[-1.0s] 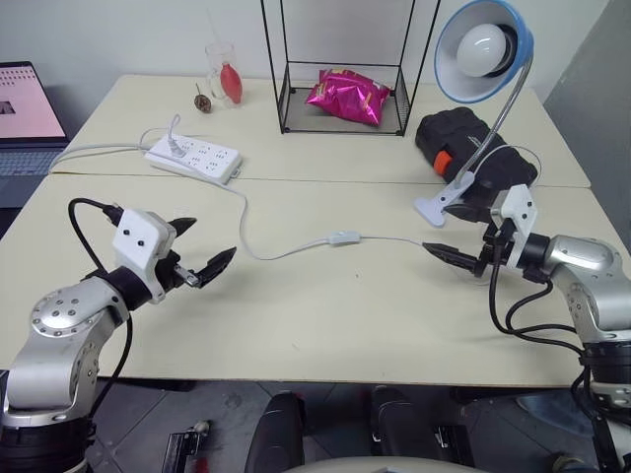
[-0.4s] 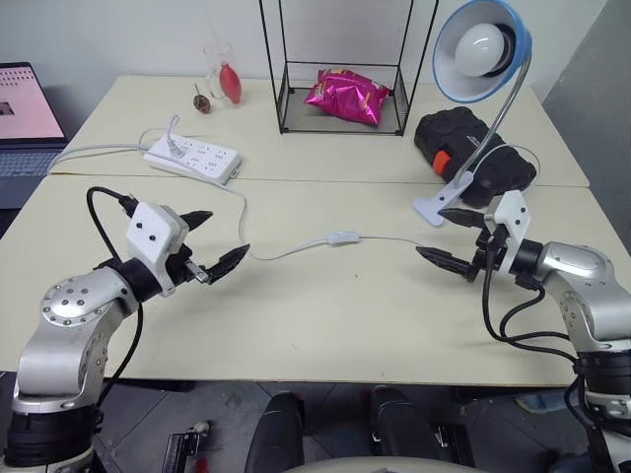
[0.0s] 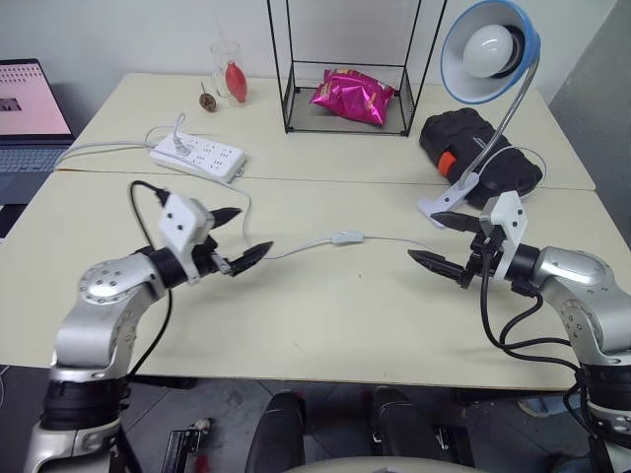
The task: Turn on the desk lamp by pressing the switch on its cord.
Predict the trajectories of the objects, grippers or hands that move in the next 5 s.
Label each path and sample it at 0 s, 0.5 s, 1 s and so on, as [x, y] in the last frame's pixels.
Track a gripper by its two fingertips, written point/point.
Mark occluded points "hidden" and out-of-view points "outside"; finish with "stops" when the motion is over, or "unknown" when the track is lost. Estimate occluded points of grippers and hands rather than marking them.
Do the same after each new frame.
white inline cord switch: [344, 237] [344, 237] [344, 237] [344, 237] [349, 232] [353, 226] [356, 219] stops
left gripper: [242, 210]/[274, 241] [301, 213]/[323, 238] [317, 224]/[336, 246] [331, 234]/[346, 251] [337, 229]/[349, 244] [343, 225]/[351, 236] [346, 220]/[354, 231] stops
right gripper: [430, 216]/[407, 251] [428, 224]/[401, 260] [425, 228]/[397, 265] [423, 232]/[394, 269] [404, 246]/[375, 268] [385, 261]/[356, 266] [367, 226]/[362, 224] [357, 220]/[351, 211] [354, 221]/[348, 212] [353, 222]/[349, 216] [353, 222]/[347, 211]

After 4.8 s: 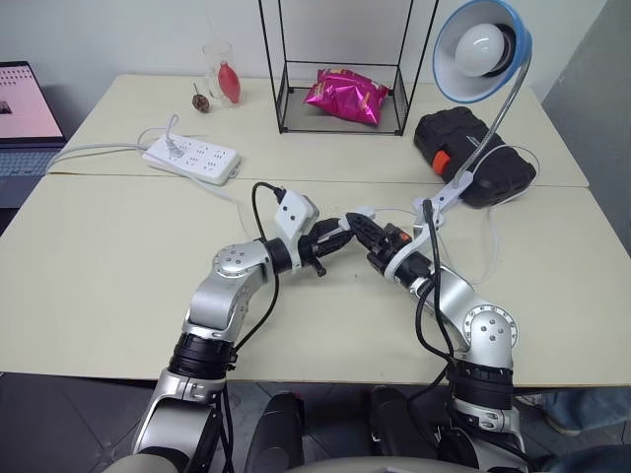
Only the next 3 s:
white inline cord switch: [357, 217] [357, 217] [358, 217] [357, 217] [354, 225] [351, 235] [348, 245]
left gripper: [347, 221]/[355, 231] [348, 220]/[356, 231] [348, 220]/[356, 230] [347, 220]/[355, 230] [344, 227]/[352, 238] [339, 235]/[349, 248] [335, 243]/[346, 258]
right gripper: [352, 222]/[346, 214] [355, 222]/[349, 206] [353, 221]/[348, 212] [353, 221]/[349, 214] [371, 223]/[363, 232] [394, 225]/[381, 254] [416, 228]/[399, 276]

